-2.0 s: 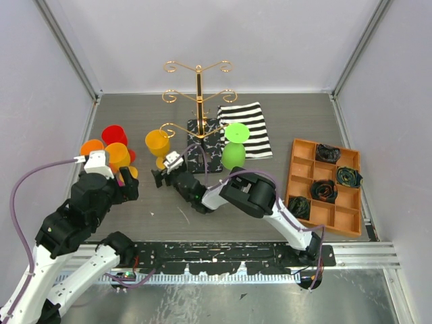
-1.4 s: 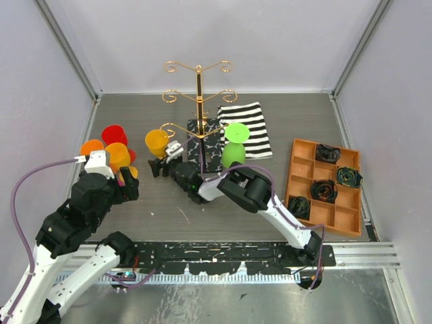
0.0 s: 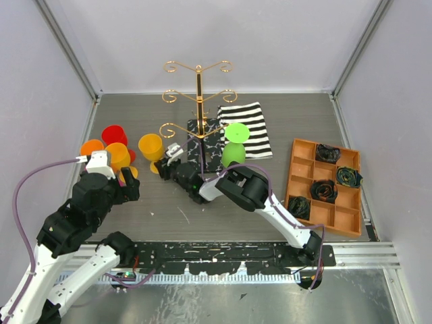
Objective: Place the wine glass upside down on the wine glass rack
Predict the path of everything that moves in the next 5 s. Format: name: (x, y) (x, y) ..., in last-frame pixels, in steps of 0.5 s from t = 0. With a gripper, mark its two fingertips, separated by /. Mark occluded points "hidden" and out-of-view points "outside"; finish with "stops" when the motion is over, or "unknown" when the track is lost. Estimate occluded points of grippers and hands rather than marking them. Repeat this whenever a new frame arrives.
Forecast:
yellow wine glass: (152, 151) (157, 151) (167, 168) (178, 185) (189, 202) (218, 195) (237, 187) (251, 178) (259, 174) (253, 172) (237, 171)
robot's left gripper: (113, 182)/(138, 180) (112, 182)/(137, 180) (105, 183)/(130, 180) (101, 184)/(127, 180) (109, 181)/(134, 180) (148, 169)/(167, 172) (190, 185)/(207, 193) (210, 179)/(224, 182) (219, 177)/(228, 177) (234, 178)/(235, 178) (229, 176)/(229, 176)
robot's right gripper: (155, 163)/(158, 161) (156, 165)/(158, 164) (159, 181)/(161, 179) (171, 202)/(172, 200) (190, 215)/(192, 213) (217, 209)/(219, 207) (232, 201)/(233, 199) (233, 188)/(234, 186) (236, 181)/(238, 179) (235, 180)/(237, 178) (231, 185)/(238, 177)

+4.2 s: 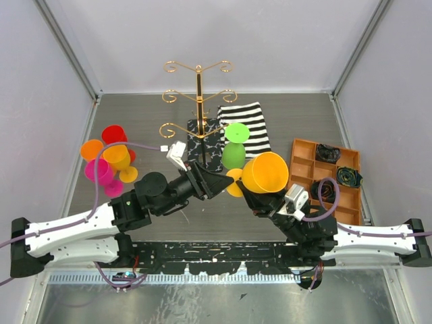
yellow wine glass: (262, 173) (246, 172) (229, 170) (211, 168) (199, 180) (206, 196) (210, 202) (211, 203) stops
robot's left gripper: (226, 177)/(233, 178) (234, 178)/(234, 178) (219, 173)/(219, 173) (176, 154)/(176, 154) (168, 157)/(168, 157) (185, 165)/(185, 165) (193, 170)/(193, 170) (193, 170)/(193, 170) (197, 170)/(197, 170) stops
robot's right gripper: (236, 180)/(238, 178) (235, 181)/(236, 179) (231, 190)/(240, 179) (234, 196)/(246, 185) (244, 187)/(262, 181) (231, 194)/(246, 182) (214, 190)/(226, 179) (202, 186)/(209, 178) (200, 186)/(206, 181) (200, 187)/(204, 183) (198, 186)/(201, 184)

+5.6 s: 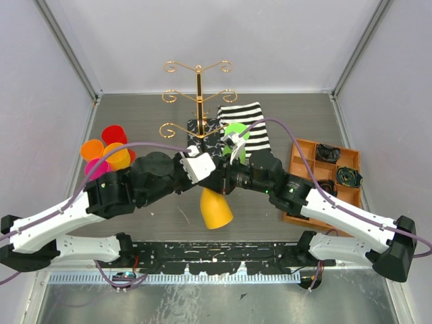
yellow wine glass: (214, 202) (221, 202) (229, 205) (241, 202) (252, 200) (257, 199) (257, 199) (258, 198) (261, 195) (256, 191) (246, 184)
gold wine glass rack: (202, 124) (202, 124) (202, 124) (202, 124) (202, 124) (202, 124) (202, 124) (200, 125) (196, 129) (194, 135) (194, 135)
green wine glass: (235, 147) (235, 147) (235, 147) (235, 147) (235, 147) (235, 147) (235, 147) (231, 149) (221, 156) (206, 175) (208, 175)
robot's left gripper: (195, 160)/(201, 171) (183, 149)/(198, 166) (186, 126)/(203, 136) (184, 119)/(203, 125) (185, 110)/(207, 113) (195, 113)/(214, 117) (197, 114)/(204, 115) (195, 114)/(202, 115) (188, 119)/(195, 121) (183, 131)/(188, 133) (182, 131)/(189, 133)
robot's right gripper: (200, 182)/(201, 181) (209, 183)/(210, 182) (216, 187)/(217, 186) (231, 183)/(232, 182) (245, 181)/(246, 180) (249, 180)/(250, 179) (247, 181)/(249, 180) (250, 179)/(252, 178) (254, 175)/(256, 175) (250, 172)/(251, 171) (239, 167)/(240, 166)

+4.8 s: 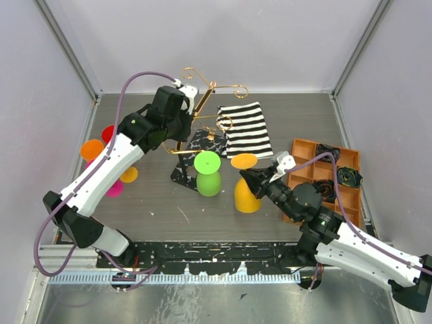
yellow wine glass: (247, 187) (244, 179) (242, 165) (237, 159) (231, 155) (224, 150) (218, 146) (215, 140) (216, 136) (222, 136) (226, 138)
robot's left gripper: (184, 130)/(189, 132) (178, 134)/(190, 138) (174, 130)/(188, 134) (176, 129)/(187, 132) (177, 130)/(187, 132) (180, 131)/(188, 133) (182, 132)/(189, 133) stops
robot's right gripper: (241, 170)/(242, 169) (240, 163)/(242, 162) (237, 151)/(239, 150) (235, 143)/(236, 142) (221, 143)/(222, 142) (217, 137)/(218, 136) (214, 134)/(215, 133) (212, 129)/(213, 128) (215, 123)/(216, 122) (221, 122)/(223, 121) (227, 126)/(228, 125)

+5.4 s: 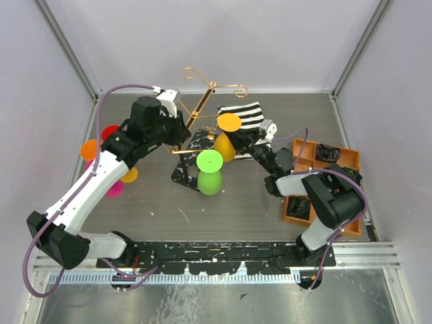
yellow wine glass: (226, 140) (223, 140) (221, 140) (222, 140) (223, 140) (224, 140) (224, 140) (224, 140) (224, 140) (223, 137) (217, 133)
gold wine glass rack: (194, 135) (194, 135) (194, 135) (194, 135) (194, 135) (194, 135) (194, 135) (194, 135) (194, 135) (192, 133) (186, 129)
robot's left gripper: (185, 132)/(189, 133) (185, 132)/(189, 133) (185, 132)/(189, 133) (185, 132)/(189, 133) (185, 132)/(189, 133) (183, 132)/(191, 134) (181, 123)/(191, 125) (181, 126)/(192, 130) (186, 125)/(191, 127) (184, 122)/(189, 123) (177, 120)/(182, 122)
robot's right gripper: (224, 129)/(225, 128) (219, 129)/(220, 128) (217, 130)/(219, 128) (217, 131)/(220, 126) (220, 134)/(226, 128) (229, 141)/(235, 135) (241, 151)/(249, 145) (247, 159)/(255, 153) stops

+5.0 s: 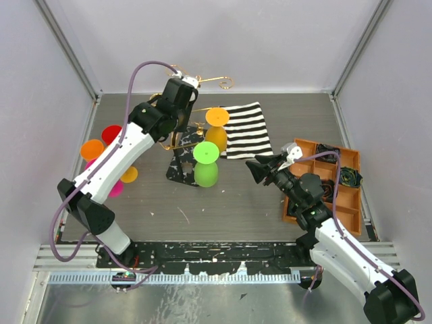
robot's left gripper: (177, 120)/(182, 122) (175, 118)/(179, 120) (165, 107)/(178, 111) (132, 121)/(150, 123) (105, 154)/(124, 151) (102, 165)/(122, 161) (96, 172)/(115, 169) (92, 180)/(111, 177) (92, 185)/(111, 181) (90, 188)/(108, 184) (91, 189)/(106, 185)
robot's right gripper: (247, 161)/(255, 156) (247, 163)/(258, 156) (246, 164)/(265, 158) (244, 171)/(262, 166) (237, 184)/(256, 176) (215, 212)/(232, 195) (179, 231)/(195, 210) (141, 230)/(156, 208) (129, 206)/(143, 188) (125, 193)/(137, 179) (121, 183)/(132, 172)

